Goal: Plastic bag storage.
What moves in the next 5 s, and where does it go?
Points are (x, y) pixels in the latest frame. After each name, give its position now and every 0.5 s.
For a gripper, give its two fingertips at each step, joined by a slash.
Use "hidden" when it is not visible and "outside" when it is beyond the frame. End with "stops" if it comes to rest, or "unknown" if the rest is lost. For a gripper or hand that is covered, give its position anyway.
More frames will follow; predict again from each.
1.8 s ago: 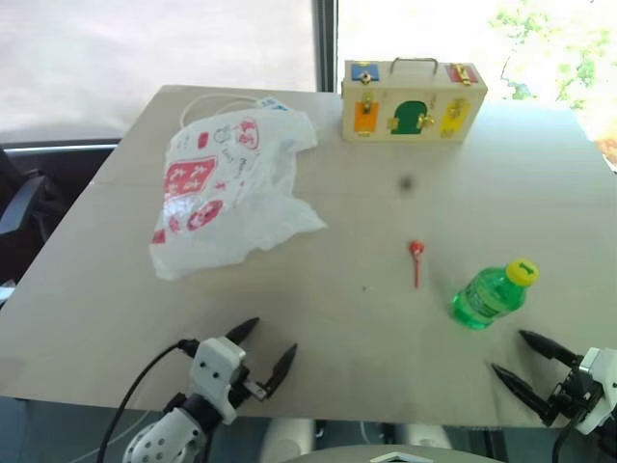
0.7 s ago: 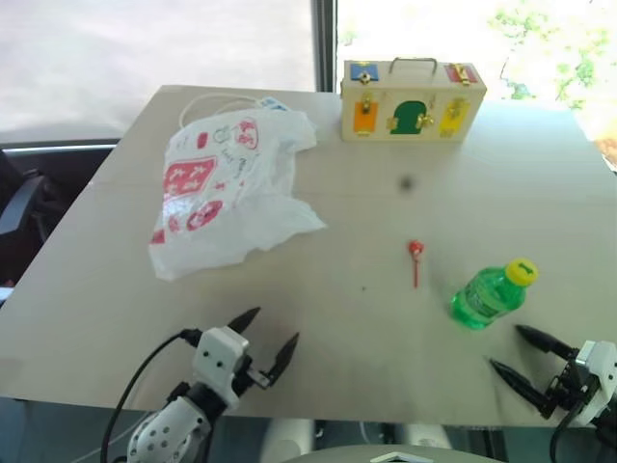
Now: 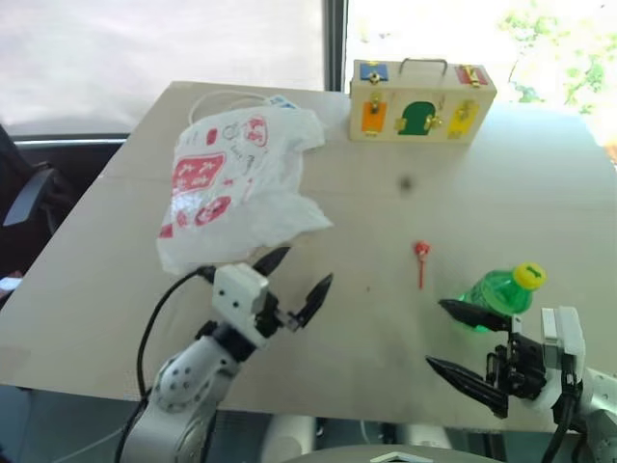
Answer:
white plastic bag with red print: (237, 189) (237, 188) (236, 187) (230, 184) (220, 181) (232, 185) (238, 185) (234, 187) (228, 192) (231, 188) (233, 183)
green bottle with yellow cap: (498, 296) (498, 296) (498, 296) (498, 296) (498, 296) (498, 296) (498, 296) (496, 295) (492, 294) (491, 291) (489, 288)
left gripper: (290, 246)/(333, 273) (300, 246)/(338, 268) (310, 246)/(344, 262) (275, 227)/(316, 242) (243, 204)/(290, 218) (205, 224)/(248, 247) (207, 223)/(234, 249) (166, 245)/(174, 259) (141, 259)/(153, 274) (177, 241)/(183, 258) (213, 224)/(212, 241)
right gripper: (438, 301)/(425, 357) (440, 298)/(425, 351) (443, 294)/(425, 344) (439, 289)/(420, 339) (434, 284)/(415, 334) (429, 282)/(410, 332) (424, 276)/(405, 325) (418, 275)/(402, 325) (414, 281)/(400, 332) (416, 284)/(402, 335) (418, 287)/(405, 338)

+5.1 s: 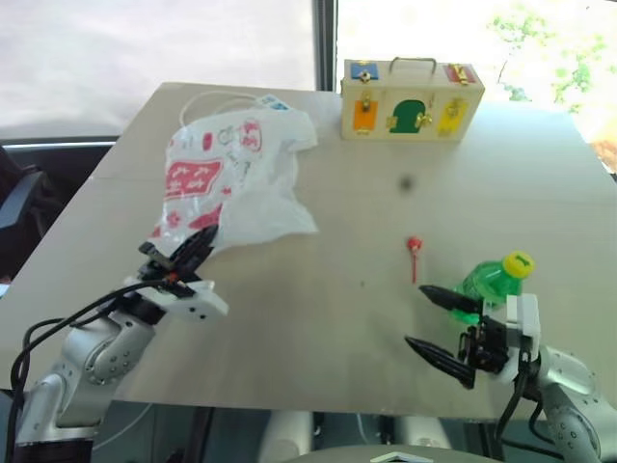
white plastic bag with red print: (233, 184) (222, 203) (184, 221) (174, 232) (170, 237) (171, 229) (174, 231) (176, 220) (186, 162) (196, 103) (258, 108)
left gripper: (218, 224)/(216, 239) (179, 257)/(177, 262) (84, 253)/(94, 269) (45, 306)/(99, 328) (159, 327)/(208, 335) (168, 308)/(218, 308) (156, 298)/(210, 294) (177, 253)/(219, 249) (200, 138)/(226, 136) (223, 23)/(233, 23) (299, 39)/(305, 41)
right gripper: (418, 287)/(404, 337) (415, 286)/(401, 337) (414, 287)/(400, 337) (411, 287)/(396, 337) (410, 284)/(395, 334) (409, 284)/(393, 334) (406, 283)/(391, 334) (405, 281)/(391, 331) (402, 278)/(386, 326) (399, 275)/(382, 321) (399, 278)/(381, 324)

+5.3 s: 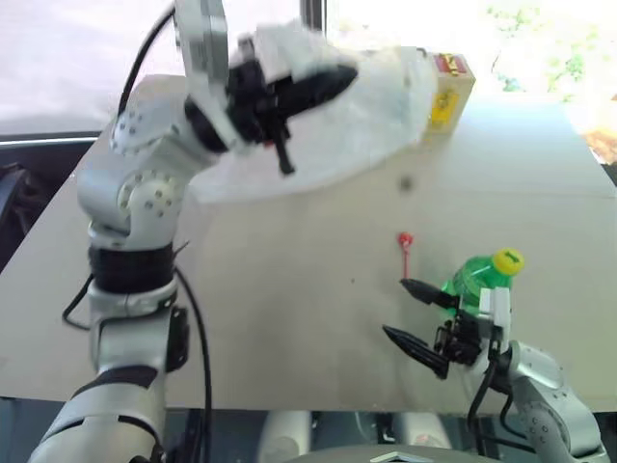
white plastic bag with red print: (304, 121) (306, 180) (312, 202) (308, 201) stops
green bottle with yellow cap: (479, 285) (483, 280) (476, 263) (458, 253) (446, 245) (444, 239) (451, 245) (456, 253) (459, 263) (452, 271) (387, 252)
red lollipop: (405, 254) (409, 254) (406, 254) (374, 256) (355, 258) stops
left gripper: (353, 68)/(358, 72) (322, 207)/(327, 211) (312, 264)/(316, 268) (314, 260)/(318, 263) (316, 260)/(320, 263) (317, 266)/(321, 269) (316, 268)/(320, 271) (315, 268)/(319, 271) (316, 266)/(320, 269) (316, 265)/(320, 269) (321, 271)/(324, 275)
right gripper: (400, 281)/(382, 326) (450, 293)/(431, 337) (491, 288)/(466, 321) (472, 258)/(443, 284) (460, 241)/(428, 261) (457, 247)/(424, 260) (465, 243)/(431, 258) (470, 240)/(438, 256) (470, 253)/(444, 272) (465, 261)/(443, 284) (406, 240)/(382, 264)

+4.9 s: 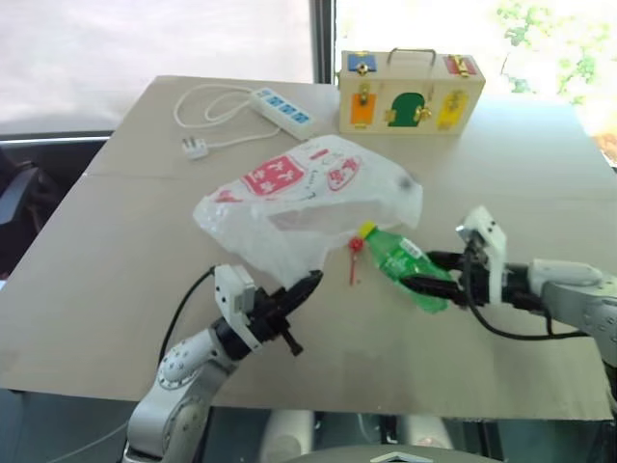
white plastic bag with red print: (308, 203) (299, 200) (292, 197) (285, 192) (289, 188) (291, 189) (294, 190) (292, 190) (291, 190) (293, 191) (312, 167)
green bottle with yellow cap: (406, 267) (310, 193) (296, 208) (282, 218) (285, 217) (287, 216) (291, 217) (290, 216) (288, 215) (290, 214) (292, 209)
red lollipop: (355, 258) (349, 259) (346, 259) (342, 258) hidden (357, 251) (338, 230) (313, 202) (293, 180) (295, 180) (299, 180)
left gripper: (319, 270)/(323, 274) (327, 276)/(331, 280) (283, 252)/(288, 255) (239, 229)/(244, 231) (235, 222)/(240, 224) (242, 223)/(247, 225) (248, 234)/(253, 236) (253, 235)/(257, 237) (257, 236)/(262, 238) (260, 233)/(265, 235) (270, 171)/(275, 174)
right gripper: (425, 254)/(399, 280) (331, 185)/(312, 203) (341, 203)/(318, 226) (347, 223)/(322, 249) (342, 239)/(324, 254) (349, 245)/(345, 250) (329, 226)/(326, 231) (352, 208)/(341, 232) (386, 180)/(365, 217) (401, 168)/(378, 195) (414, 111)/(402, 126)

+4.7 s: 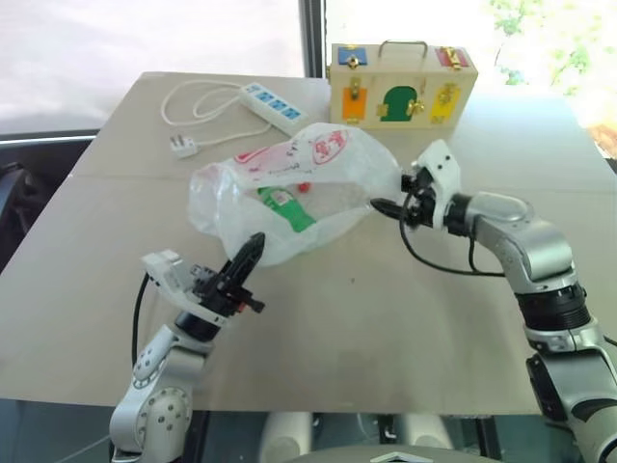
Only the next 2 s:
white plastic bag with red print: (294, 191) (324, 151) (366, 82) (364, 108) (366, 108)
green bottle with yellow cap: (291, 213) (292, 206) (320, 130) (323, 169) (323, 169)
red lollipop: (296, 180) (302, 179) (379, 194) (381, 196) hidden
left gripper: (260, 232)/(265, 234) (277, 130)/(281, 133) (220, 0)/(226, 0) (260, 18)/(266, 21) (225, 277)/(257, 292)
right gripper: (390, 178)/(369, 202) (429, 66)/(423, 75) (501, 0)/(497, 0) (504, 9)/(501, 14) (471, 230)/(456, 243)

